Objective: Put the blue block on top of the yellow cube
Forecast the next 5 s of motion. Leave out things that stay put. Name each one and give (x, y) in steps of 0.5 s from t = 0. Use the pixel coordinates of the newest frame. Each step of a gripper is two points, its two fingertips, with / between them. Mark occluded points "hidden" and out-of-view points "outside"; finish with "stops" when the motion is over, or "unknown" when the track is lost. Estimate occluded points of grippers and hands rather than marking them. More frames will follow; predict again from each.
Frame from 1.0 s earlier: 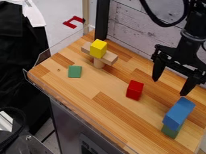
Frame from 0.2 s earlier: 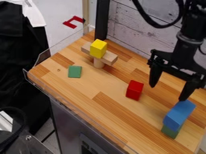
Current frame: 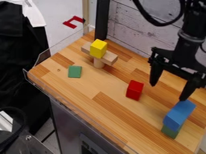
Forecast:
blue rectangular block: (179, 114) (179, 114) (179, 114) (182, 94) (184, 75) (158, 57) (127, 46) (118, 44) (108, 41) (104, 44) (102, 43)
black robot gripper: (152, 85)/(182, 100) (166, 97)/(196, 115) (161, 112)/(189, 129) (164, 97)/(190, 110) (167, 82)/(191, 91) (145, 68)/(167, 71) (118, 60)/(138, 56) (112, 58)/(130, 52) (105, 55)/(122, 47) (104, 58)/(117, 48) (104, 57)/(115, 46)

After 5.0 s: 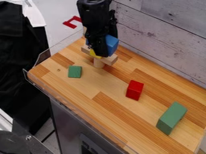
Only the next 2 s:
blue rectangular block: (102, 43) (102, 38) (97, 39) stops
black robot gripper: (104, 57)/(115, 46) (103, 52)/(115, 42) (99, 52)/(109, 42) (98, 51)/(109, 40) (96, 48)/(111, 36)

